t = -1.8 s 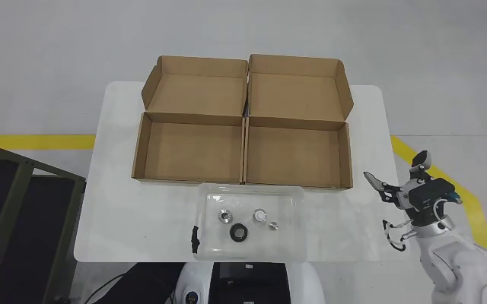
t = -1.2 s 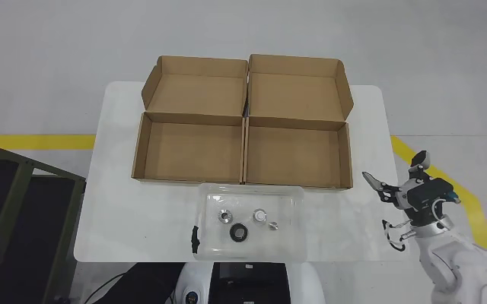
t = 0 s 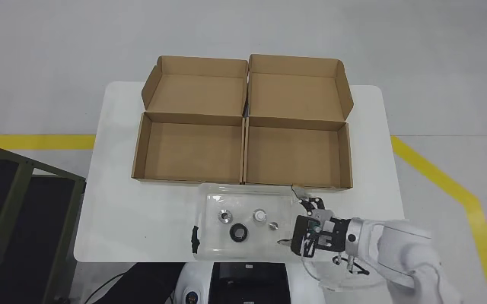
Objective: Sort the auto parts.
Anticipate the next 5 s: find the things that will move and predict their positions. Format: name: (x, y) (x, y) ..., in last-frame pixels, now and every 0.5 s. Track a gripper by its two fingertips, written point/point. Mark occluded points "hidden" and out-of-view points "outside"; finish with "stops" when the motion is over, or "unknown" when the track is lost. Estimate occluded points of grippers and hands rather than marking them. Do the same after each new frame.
small amber bottle with silver cap: (272, 226) (272, 226) hidden hidden hidden hidden hidden hidden hidden (280, 192) (273, 173)
robot's right gripper: (279, 244)/(291, 187) (272, 247)/(284, 192) (271, 248)/(282, 193) (269, 251)/(278, 198) (270, 248)/(277, 203) (270, 245)/(277, 207) (271, 236)/(275, 214) (271, 228)/(272, 223) (281, 223)/(283, 217) (280, 195)/(283, 189) (268, 184)/(271, 177)

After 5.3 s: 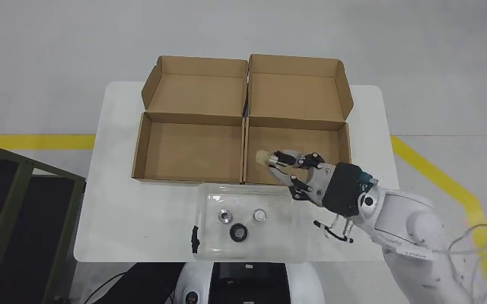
small amber bottle with silver cap: (267, 159) (275, 152) (284, 144) (277, 147) (275, 150) (272, 154) hidden hidden hidden hidden hidden
robot's right gripper: (270, 163)/(273, 156) (288, 148)/(292, 141) (288, 148)/(292, 141) (277, 152)/(281, 146) (274, 151)/(277, 147) (267, 157)/(270, 153) (260, 160)/(263, 157) (262, 160)/(265, 156) (255, 166)/(266, 152) (250, 165)/(262, 147) (243, 203)/(252, 176)

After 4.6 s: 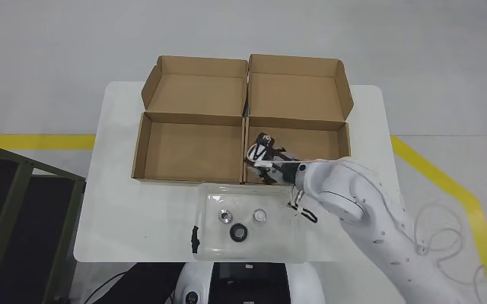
white spray bottle: (259, 216) hidden hidden hidden hidden hidden (257, 201) (252, 176) (263, 151) (271, 141) (267, 140)
robot's right gripper: (248, 170)/(260, 150) (246, 211)/(254, 182) (253, 231)/(261, 197) (253, 234)/(260, 201) (251, 228)/(257, 206) (255, 221)/(259, 204) (252, 206)/(260, 187) (243, 179)/(252, 158) (255, 157)/(267, 131) (264, 151)/(277, 122) (254, 151)/(265, 126)

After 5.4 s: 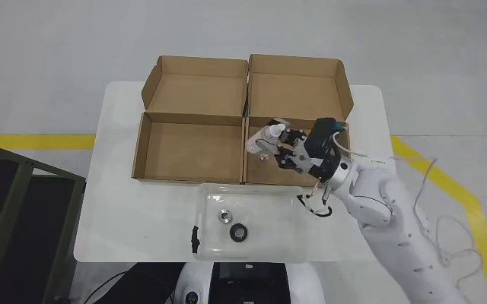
white spray bottle: (264, 139) (286, 140) (286, 148) (283, 152) stops
robot's right gripper: (258, 140)/(268, 124) (285, 136)/(296, 126) (278, 147)/(289, 138) (273, 149)/(284, 141) (266, 162)/(294, 138) (264, 168)/(299, 129) (245, 226)/(262, 168) (234, 250)/(241, 192) (237, 254)/(240, 199) (241, 249)/(243, 202) (236, 249)/(238, 212)

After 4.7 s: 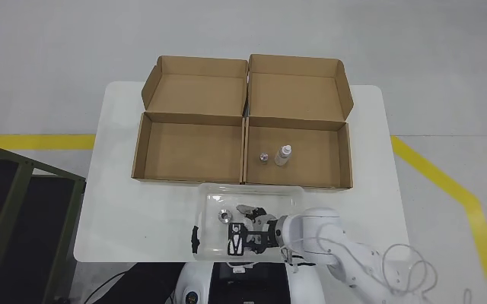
black cylindrical metal sleeve: hidden hidden (236, 226) (237, 217) (237, 202) (235, 187) (234, 173) (226, 173) (219, 173) (212, 173) (203, 164)
robot's right gripper: (241, 252)/(242, 206) (235, 248)/(236, 216) (233, 241)/(234, 219) (234, 230)/(237, 207) (229, 219)/(232, 194) (229, 202)/(233, 175) (227, 190)/(232, 156) (230, 177)/(237, 140) (233, 174)/(240, 137) (205, 189)/(209, 160) (196, 182)/(202, 159)

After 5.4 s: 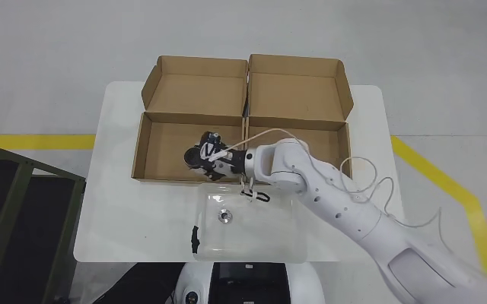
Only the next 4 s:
robot's right gripper: (191, 170)/(197, 150) (186, 164)/(193, 146) (190, 165)/(196, 148) (191, 167)/(199, 145) (184, 176)/(198, 130) (205, 213)/(216, 156) (225, 245)/(228, 189) (222, 249)/(224, 196) (223, 244)/(225, 197)

